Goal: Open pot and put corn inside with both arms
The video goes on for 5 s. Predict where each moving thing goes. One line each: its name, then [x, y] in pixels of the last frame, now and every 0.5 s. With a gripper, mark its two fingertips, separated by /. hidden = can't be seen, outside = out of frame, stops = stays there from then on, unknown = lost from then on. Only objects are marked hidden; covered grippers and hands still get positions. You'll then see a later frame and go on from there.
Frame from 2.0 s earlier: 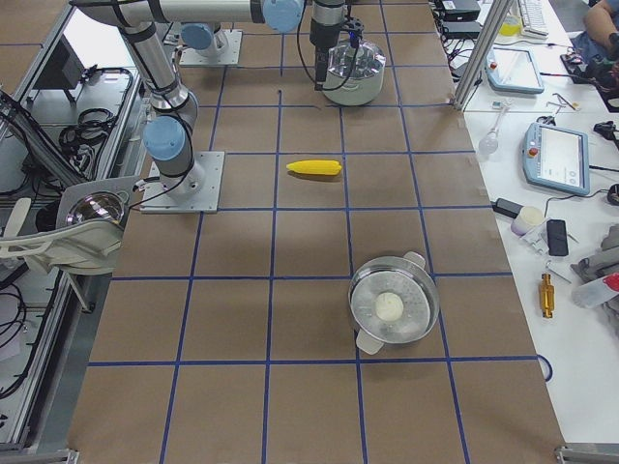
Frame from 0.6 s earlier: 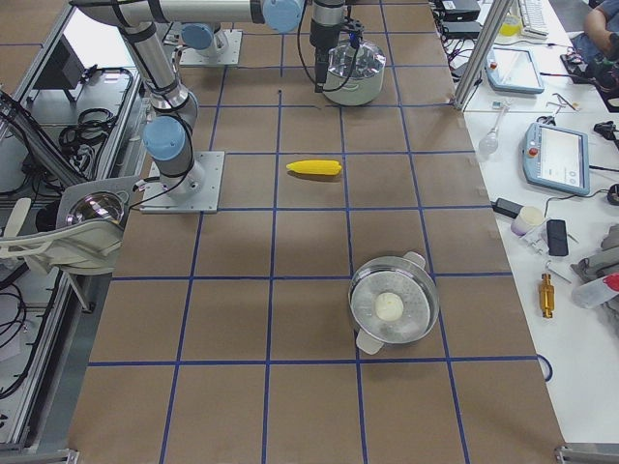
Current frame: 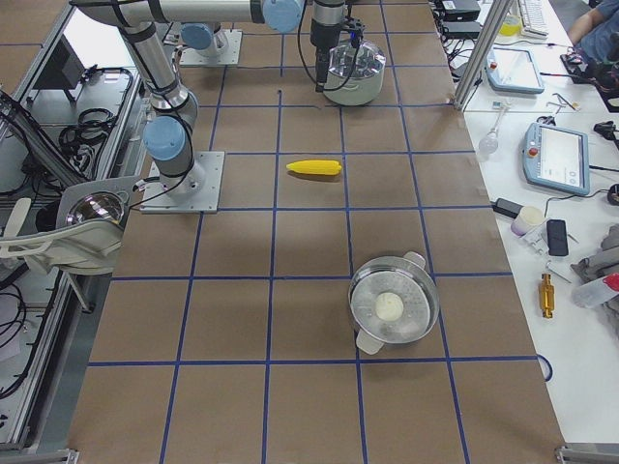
yellow corn cob: [314, 168] [314, 168] [314, 168] [314, 168] [314, 168] [314, 168] [314, 168] [319, 162] [336, 143] [352, 99] [355, 77]
glass pot lid: [353, 58] [353, 58] [353, 58] [353, 58] [353, 58] [353, 58] [353, 58] [354, 51] [355, 27] [346, 13] [339, 15]
left gripper: [319, 92]/[321, 85] [325, 95]/[327, 88] [328, 120]/[330, 112] [330, 147]/[332, 139] [326, 163]/[328, 155] [322, 171]/[324, 162] [320, 173]/[322, 164] [323, 169]/[325, 160] [340, 151]/[341, 141] [356, 107]/[357, 97] [360, 80]/[360, 71]
right gripper: outside outside outside [360, 37]/[360, 29] [359, 50]/[359, 41] [358, 54]/[358, 46] [357, 54]/[357, 47] [357, 47]/[357, 40] [358, 22]/[358, 16] [348, 9]/[348, 3] [340, 11]/[340, 5]

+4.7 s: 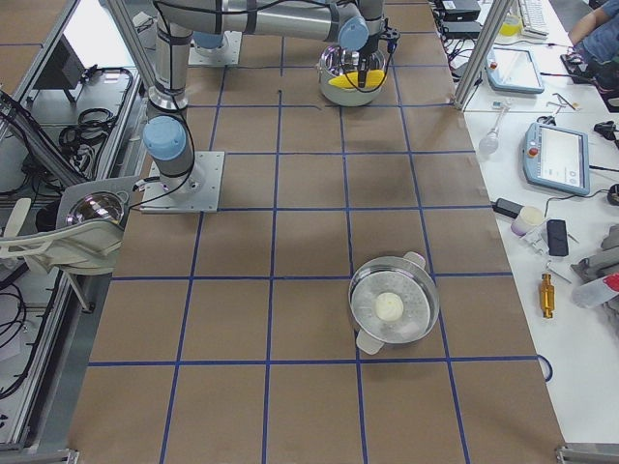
glass pot lid: [340, 11] [338, 17] [336, 22] stops
left gripper: [362, 86]/[362, 76] [359, 77]/[359, 68] [356, 68]/[356, 59] [356, 65]/[356, 57] [360, 74]/[361, 66] [364, 82]/[365, 74] [354, 84]/[355, 75] [344, 86]/[345, 77] [336, 87]/[337, 79] stops
right gripper: [341, 8]/[341, 2] [339, 13]/[339, 7] [337, 18]/[337, 12] [336, 21]/[336, 15] outside outside outside outside outside outside outside

